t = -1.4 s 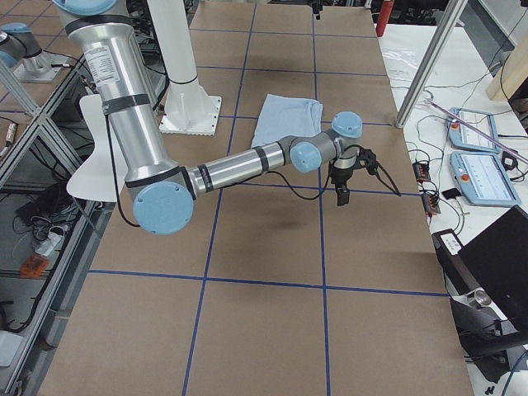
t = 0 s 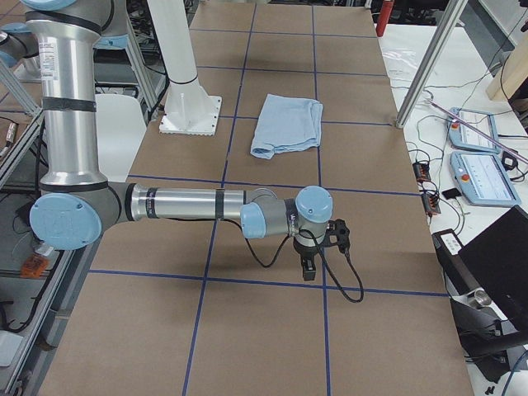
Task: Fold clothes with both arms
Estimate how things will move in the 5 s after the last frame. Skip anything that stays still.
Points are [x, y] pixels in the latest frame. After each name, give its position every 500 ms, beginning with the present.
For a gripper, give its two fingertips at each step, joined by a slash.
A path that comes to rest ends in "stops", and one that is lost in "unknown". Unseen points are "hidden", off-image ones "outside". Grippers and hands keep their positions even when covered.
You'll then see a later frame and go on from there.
robot's right gripper: [302, 248]/[306, 275] [299, 253]/[301, 281] [293, 259]/[293, 288] [287, 248]/[284, 277] stops

